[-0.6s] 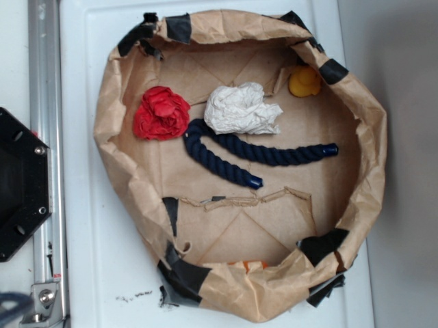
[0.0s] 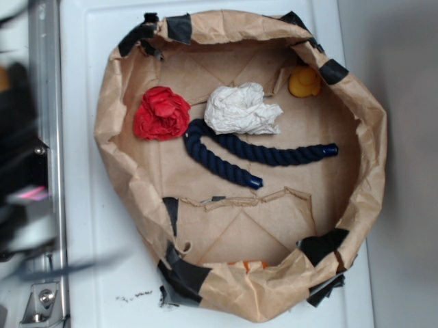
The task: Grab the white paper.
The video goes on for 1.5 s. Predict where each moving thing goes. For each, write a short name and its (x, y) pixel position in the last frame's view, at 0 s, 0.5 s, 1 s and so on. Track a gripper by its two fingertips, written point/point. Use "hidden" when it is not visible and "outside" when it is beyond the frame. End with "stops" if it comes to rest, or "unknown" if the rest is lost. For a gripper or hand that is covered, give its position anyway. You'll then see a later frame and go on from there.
black robot gripper: outside (189, 122)/(231, 113) (214, 118)/(272, 115) (207, 101)/(271, 98)

